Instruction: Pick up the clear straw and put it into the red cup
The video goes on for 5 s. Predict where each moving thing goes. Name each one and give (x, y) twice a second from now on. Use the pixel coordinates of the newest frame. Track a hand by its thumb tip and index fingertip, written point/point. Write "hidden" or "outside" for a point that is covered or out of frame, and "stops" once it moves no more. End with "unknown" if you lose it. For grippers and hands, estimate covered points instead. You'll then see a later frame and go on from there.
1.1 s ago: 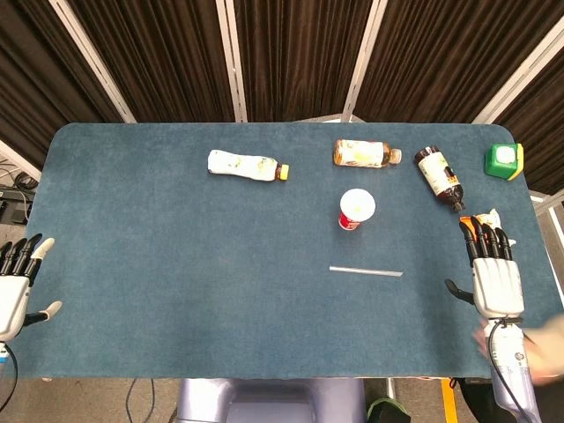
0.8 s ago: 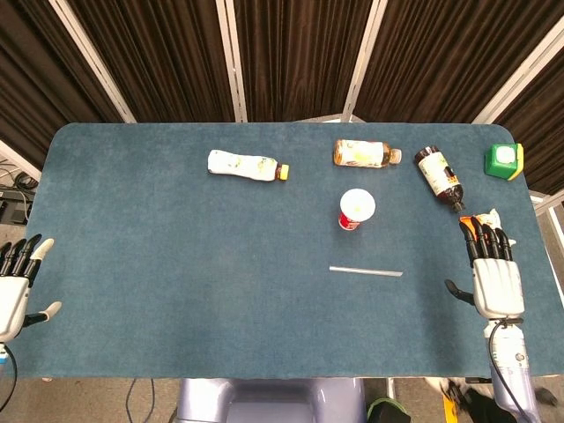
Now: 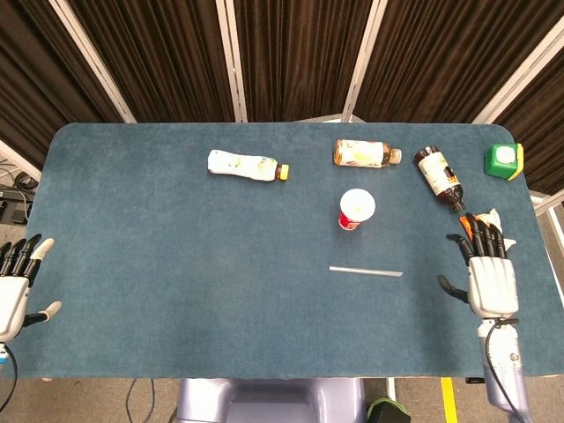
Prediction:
clear straw: (366, 271) (366, 271) (366, 271) (366, 271) (366, 271) (366, 271) (365, 271) (365, 271) (365, 267) (382, 241) (401, 203)
right robot hand: (439, 277)/(447, 236) (386, 276)/(389, 257) (365, 272)/(369, 259) (354, 274)/(358, 260) (350, 275)/(354, 264) (352, 273)/(355, 266) (352, 272)/(355, 266) (352, 272)/(354, 267) (354, 269)/(355, 263) (375, 241)/(377, 234) (402, 206)/(404, 198)

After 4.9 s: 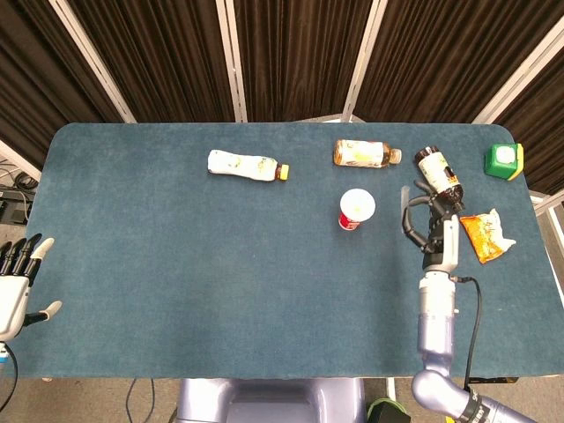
clear straw: (405, 210) (386, 176) (381, 174) (380, 174) (384, 176) (384, 177) (382, 175) (382, 175) hidden hidden hidden
right robot hand: (405, 212)/(408, 204) (388, 181)/(390, 174) (382, 180)/(385, 174) (379, 181)/(383, 175) (383, 182)/(387, 176) (382, 185)/(386, 179) (379, 185)/(383, 179) (375, 188)/(381, 182) (370, 190)/(378, 183) (378, 188)/(389, 171) (408, 224)/(431, 179)

